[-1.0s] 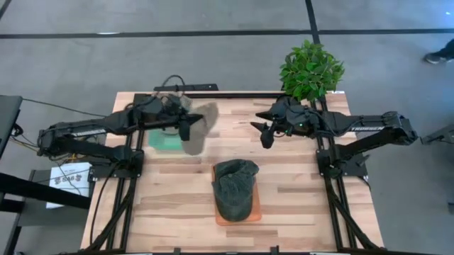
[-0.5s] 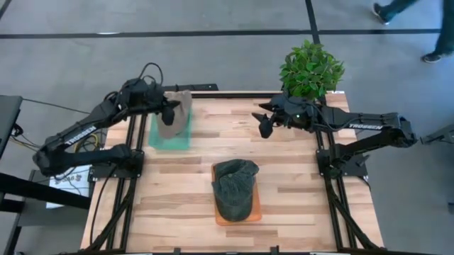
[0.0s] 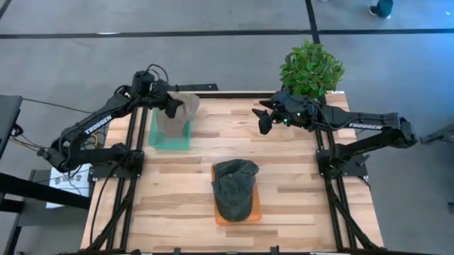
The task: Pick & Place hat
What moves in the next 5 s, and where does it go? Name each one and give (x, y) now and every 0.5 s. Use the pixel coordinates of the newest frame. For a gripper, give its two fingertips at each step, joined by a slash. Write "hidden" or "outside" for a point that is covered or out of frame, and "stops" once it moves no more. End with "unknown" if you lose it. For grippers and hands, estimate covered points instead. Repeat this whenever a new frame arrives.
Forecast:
robot's left gripper: (183, 102)/(183, 102) (169, 103)/(169, 103) (163, 103)/(166, 105) (157, 97)/(164, 101) (174, 94)/(178, 99) (198, 118)/(198, 118) (202, 125)/(202, 125) (207, 147)/(207, 147) (190, 152)/(190, 152) (180, 159)/(180, 159) (175, 161)/(175, 161)
robot's right gripper: (253, 110)/(259, 103) (253, 109)/(259, 103) (254, 107)/(261, 101) (254, 106)/(261, 100) (259, 105)/(266, 99) (265, 108)/(267, 106) (261, 126)/(261, 126) (260, 149)/(260, 149) (269, 149)/(269, 149) (270, 143)/(270, 143) (269, 143)/(269, 143)

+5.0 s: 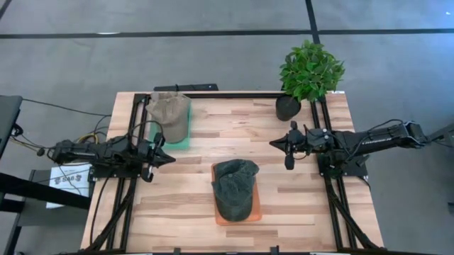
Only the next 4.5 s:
robot's right gripper: (269, 143)/(269, 143) (275, 150)/(275, 150) (282, 150)/(282, 150) (285, 155)/(285, 155) stops

